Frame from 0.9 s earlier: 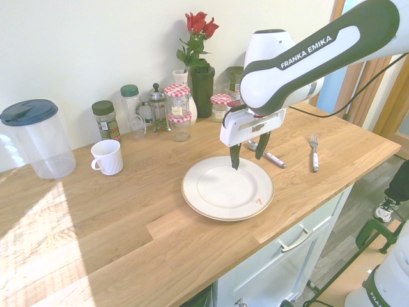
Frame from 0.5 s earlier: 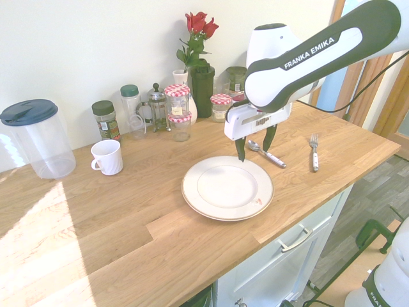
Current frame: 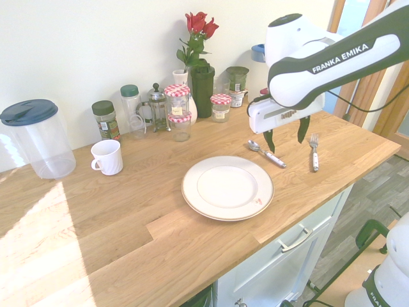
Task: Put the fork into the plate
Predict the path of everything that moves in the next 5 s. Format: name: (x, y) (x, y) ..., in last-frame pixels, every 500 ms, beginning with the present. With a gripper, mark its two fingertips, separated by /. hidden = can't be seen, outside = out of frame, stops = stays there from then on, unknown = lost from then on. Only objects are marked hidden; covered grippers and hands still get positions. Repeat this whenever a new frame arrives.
fork with white handle: (315, 153) (315, 153) (315, 153) (315, 153) (315, 153) (315, 153) (315, 153) (316, 152) (309, 146) (257, 145) (214, 146)
robot gripper: (273, 153)/(300, 143) (293, 158)/(321, 152) (297, 158)/(325, 156) (300, 158)/(328, 160) (303, 158)/(329, 163) (307, 161)/(323, 164) (312, 162)/(319, 162) (313, 161)/(319, 161) (306, 154)/(312, 155) (255, 152)/(262, 152) (212, 152)/(219, 151)

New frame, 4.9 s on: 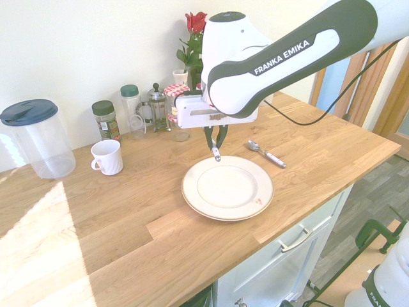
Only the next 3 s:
fork with white handle: (213, 143) (220, 161) (228, 179) (233, 192) (233, 195) stops
robot gripper: (211, 150)/(218, 149) (219, 167)/(226, 166) (228, 185)/(235, 183) (233, 198)/(241, 196) (234, 202)/(241, 199) stops

